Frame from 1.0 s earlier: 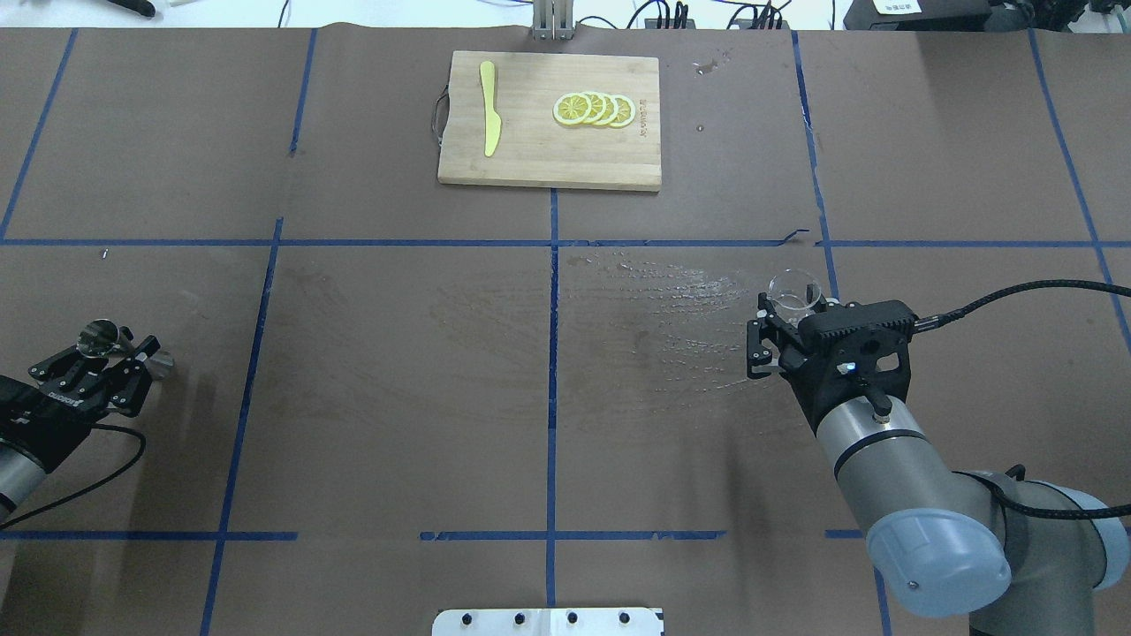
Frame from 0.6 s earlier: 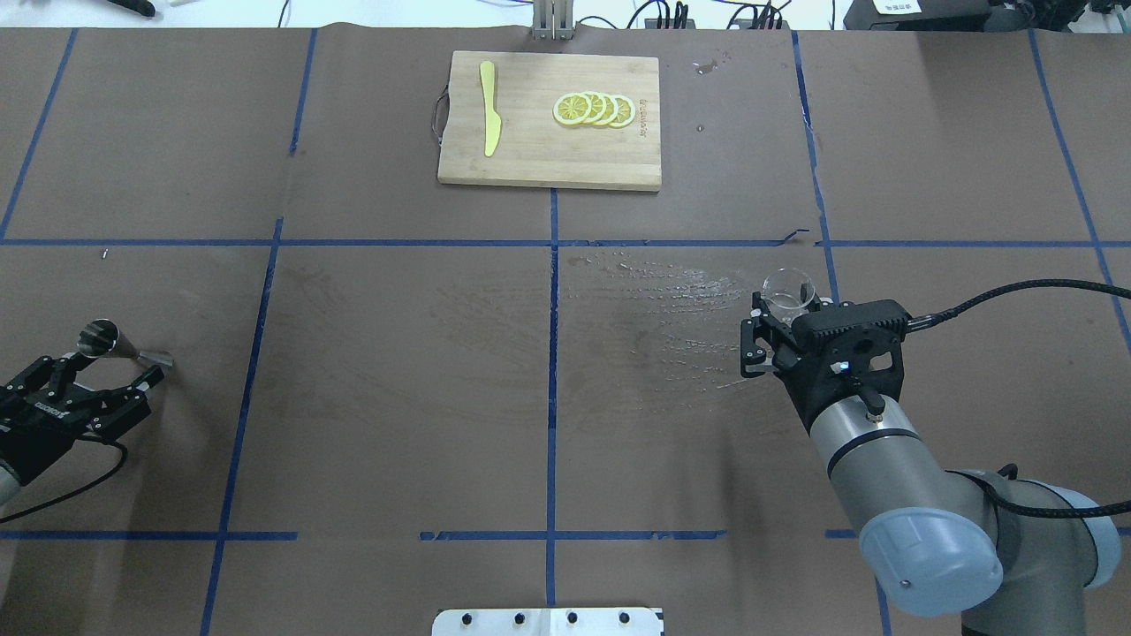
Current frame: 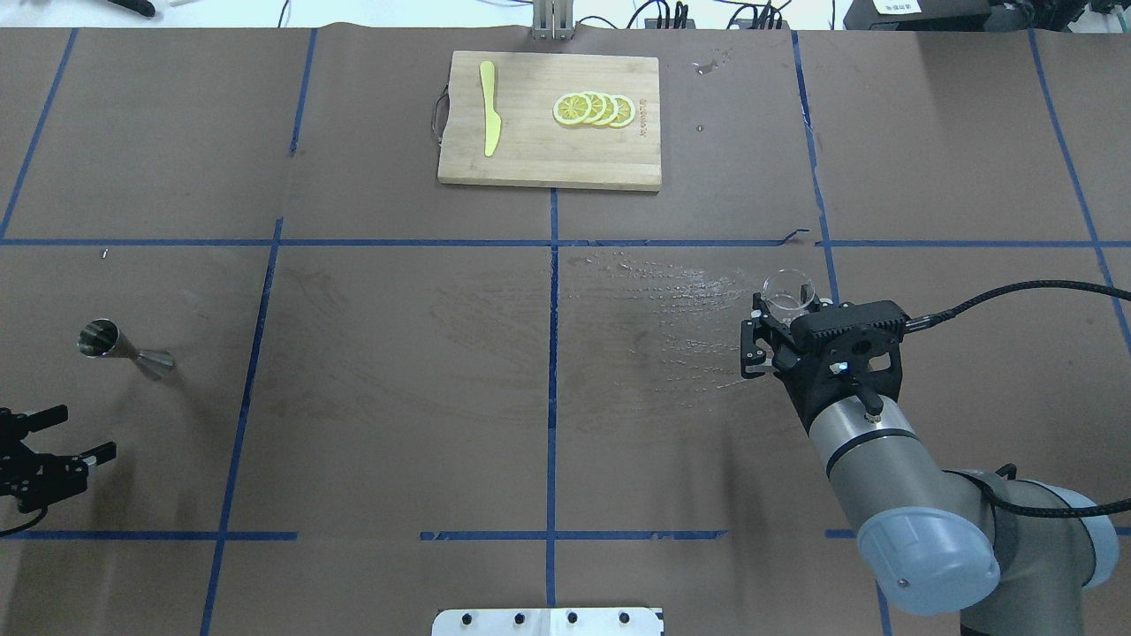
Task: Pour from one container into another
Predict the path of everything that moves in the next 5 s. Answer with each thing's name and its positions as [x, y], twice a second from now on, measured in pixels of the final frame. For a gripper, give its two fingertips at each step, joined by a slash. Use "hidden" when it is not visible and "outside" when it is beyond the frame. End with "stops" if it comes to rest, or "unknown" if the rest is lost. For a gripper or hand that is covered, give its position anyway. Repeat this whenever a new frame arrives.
clear glass cup: [786, 295] [795, 300] [834, 320] [869, 349] [879, 366] stops
robot's left gripper: [69, 412]/[115, 446] outside/[13, 467] outside outside outside outside outside outside outside outside outside
robot's right gripper: [759, 298]/[802, 291] [769, 303]/[811, 296] [817, 312]/[857, 309] [848, 339]/[884, 336] [853, 359]/[887, 357] [855, 365]/[891, 362] [848, 371]/[902, 365] [844, 390]/[906, 382] [895, 426]/[957, 413] [963, 415]/[1024, 401] [1098, 338]/outside

